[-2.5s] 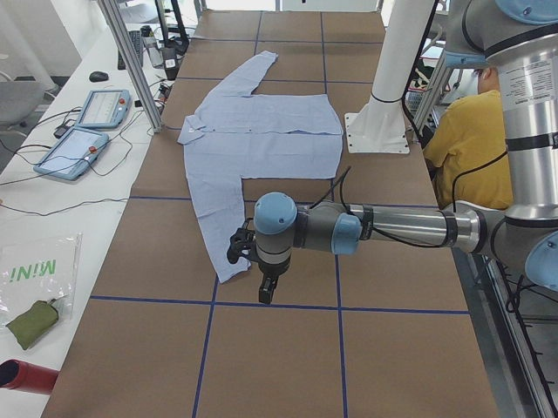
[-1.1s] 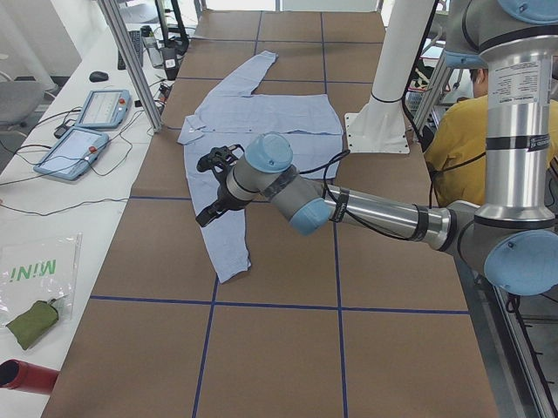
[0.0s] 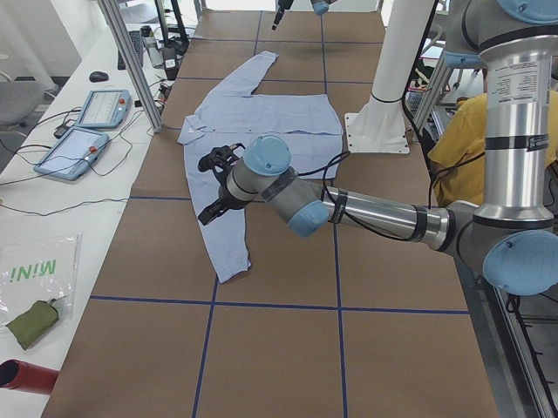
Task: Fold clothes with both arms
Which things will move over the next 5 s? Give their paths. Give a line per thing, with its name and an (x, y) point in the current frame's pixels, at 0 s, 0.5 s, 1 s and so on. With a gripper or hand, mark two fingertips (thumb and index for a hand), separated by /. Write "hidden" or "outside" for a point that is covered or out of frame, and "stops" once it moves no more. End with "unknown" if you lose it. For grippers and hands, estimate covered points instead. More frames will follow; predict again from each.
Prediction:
hand on the left: outside outside (452, 150)/(450, 145) (453, 150)/(453, 146) (456, 151)/(457, 146) (456, 153)/(455, 150) (457, 155)/(456, 150) (458, 155)/(459, 150) (458, 156)/(462, 150) stops
robot's right gripper: (275, 32)/(277, 26) (274, 45)/(278, 41) (273, 52)/(276, 48) (273, 57)/(276, 53) (273, 59)/(276, 55) (274, 57)/(274, 57) (266, 57)/(267, 57) (237, 68)/(237, 68) (228, 79)/(228, 78) (229, 98)/(230, 98) (233, 117)/(234, 115)

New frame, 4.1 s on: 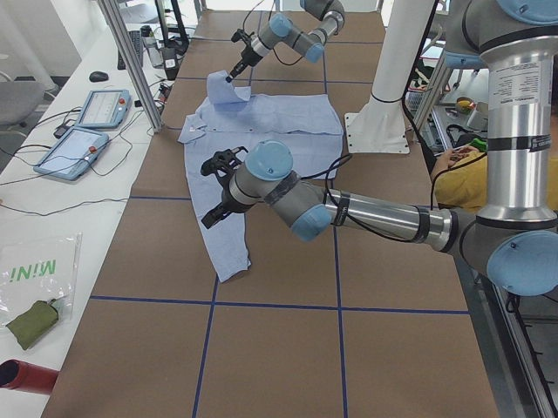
robot's left gripper: (209, 223)/(235, 206) (211, 227)/(236, 209) (212, 228)/(237, 210) (211, 227)/(235, 210) (210, 234)/(234, 217) (219, 258)/(236, 237) (233, 275)/(242, 251) (237, 275)/(245, 251) (234, 274)/(239, 258) (237, 271)/(239, 263) (242, 263)/(242, 263)
robot's right gripper: (228, 83)/(229, 82) (231, 103)/(231, 103) (232, 122)/(235, 116) (227, 124)/(236, 111) (221, 103)/(230, 92) (225, 60)/(229, 51) (236, 26)/(237, 18) (244, 14)/(243, 6) stops

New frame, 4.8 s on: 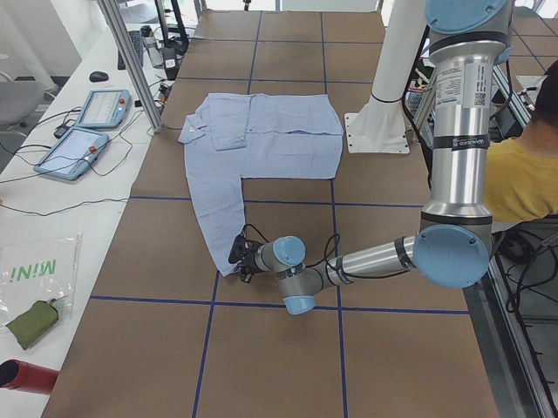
light blue shirt: (248, 156) (250, 152) (253, 147) (256, 143) (258, 141) (260, 138) stops
robot's left gripper: (239, 266)/(239, 266) (247, 246)/(247, 246) (231, 197)/(231, 197) (225, 133)/(225, 133) (237, 95)/(237, 95) (244, 92)/(244, 91) (261, 98)/(261, 98) (267, 105)/(271, 92) (279, 114)/(286, 97) (294, 137)/(300, 120) (316, 164)/(319, 147)
robot's right gripper: (247, 12)/(246, 5) (247, 12)/(246, 5) (247, 12)/(246, 5) (247, 13)/(247, 5) (248, 13)/(247, 6) (248, 13)/(247, 6) (248, 13)/(247, 6) (249, 17)/(251, 10) (268, 37)/(271, 31) (298, 60)/(302, 53) (314, 69)/(317, 62)

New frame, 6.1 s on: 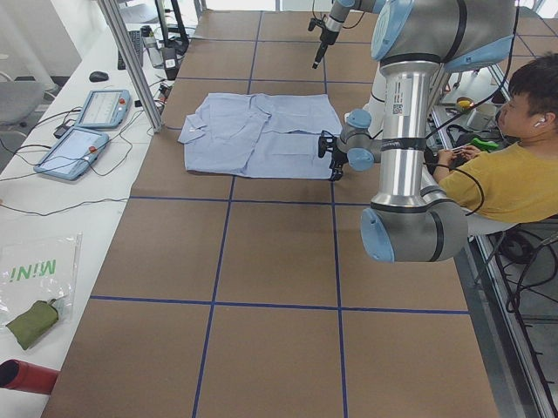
robot's left gripper: (331, 181)/(331, 169) (331, 179)/(331, 173) (331, 175)/(331, 175) (331, 166)/(331, 166) (331, 161)/(331, 161) (331, 159)/(331, 158) (331, 158)/(331, 158) (331, 158)/(331, 158) (330, 157)/(330, 157) (331, 157)/(331, 157) (332, 148)/(332, 148)
robot's right gripper: (315, 70)/(318, 63) (315, 70)/(318, 63) (315, 70)/(318, 63) (314, 74)/(318, 68) (315, 84)/(318, 79) (319, 92)/(321, 87) (322, 97)/(324, 93) (324, 98)/(325, 95) (326, 99)/(327, 97) (327, 98)/(327, 98) (329, 87)/(329, 87)

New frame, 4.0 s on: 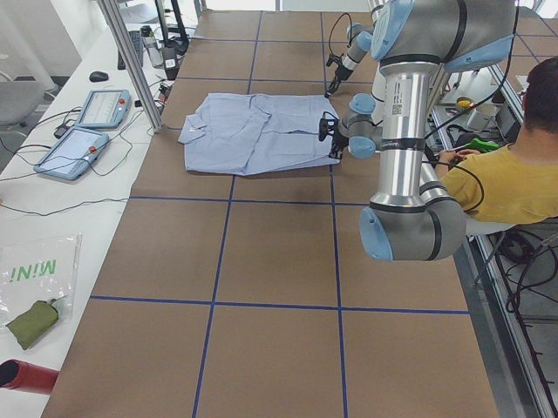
light blue shirt: (260, 134) (261, 132) (261, 130) (275, 121) (274, 122) (265, 127) (259, 129) stops
robot's left gripper: (330, 157)/(330, 157) (331, 157)/(331, 157) (332, 148)/(332, 148) (348, 115)/(348, 115) (334, 107)/(334, 106) (284, 114)/(284, 113) (249, 124)/(249, 124) (230, 142)/(230, 142) (223, 157)/(224, 157) (223, 159)/(223, 159) (223, 156)/(227, 150)
robot's right gripper: (326, 99)/(327, 97) (327, 98)/(327, 98) (329, 88)/(329, 88) (338, 53)/(338, 53) (320, 46)/(320, 46) (287, 45)/(287, 45) (255, 63)/(255, 63) (244, 74)/(244, 74) (240, 80)/(240, 80) stops

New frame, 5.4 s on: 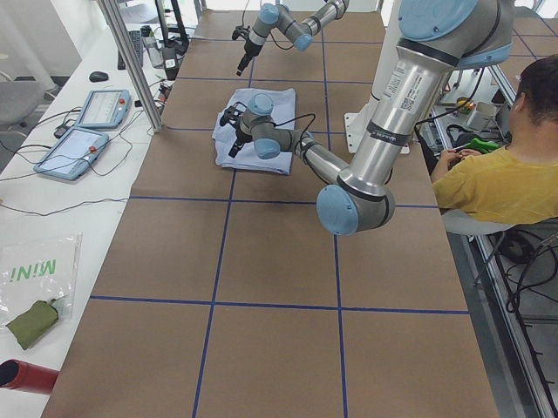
light blue shirt: (256, 132) (256, 132) (256, 131) (257, 130) (254, 131) (248, 136) (240, 138) (231, 140) (225, 142) stops
robot's left gripper: (232, 156)/(241, 143) (260, 167)/(268, 150) (278, 172)/(285, 155) (284, 170)/(287, 160) (286, 165)/(286, 165) (253, 174)/(253, 173) (200, 168)/(201, 168) (168, 154)/(168, 154) (179, 158)/(186, 149) (188, 160)/(199, 145) (191, 162)/(202, 147)
robot's right gripper: (239, 77)/(245, 69) (240, 75)/(247, 67) (240, 75)/(247, 67) (241, 75)/(247, 67) (241, 76)/(247, 67) (242, 77)/(248, 69) (246, 80)/(252, 73) (252, 83)/(258, 76) (260, 92)/(268, 85) (268, 108)/(280, 101) (270, 117)/(282, 111)

